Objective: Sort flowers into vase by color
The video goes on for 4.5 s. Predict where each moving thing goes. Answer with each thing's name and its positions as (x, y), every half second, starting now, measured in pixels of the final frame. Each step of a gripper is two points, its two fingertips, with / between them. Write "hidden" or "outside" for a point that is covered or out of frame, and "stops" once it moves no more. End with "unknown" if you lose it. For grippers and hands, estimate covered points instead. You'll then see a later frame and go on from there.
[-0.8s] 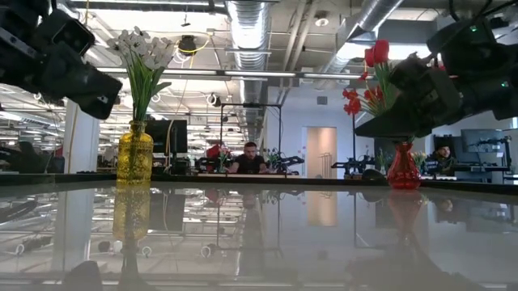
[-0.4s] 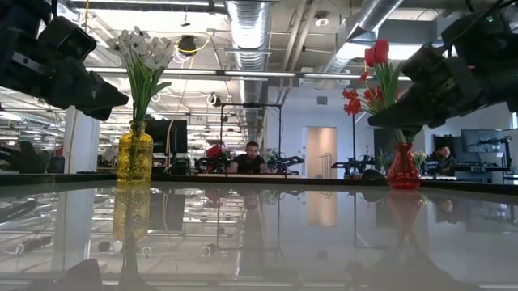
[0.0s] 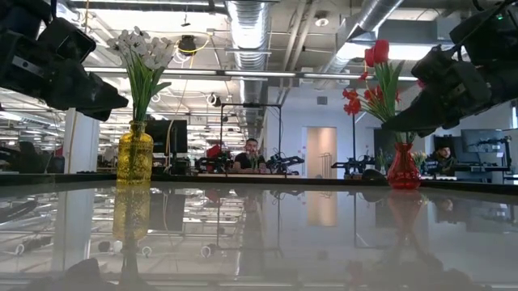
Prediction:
robot's left gripper: (124, 103)/(124, 103) (122, 103)/(122, 103) (122, 104)/(122, 104) (126, 113)/(126, 113) stops
robot's right gripper: (380, 127)/(380, 127) (397, 132)/(397, 132) (408, 124)/(408, 124) stops

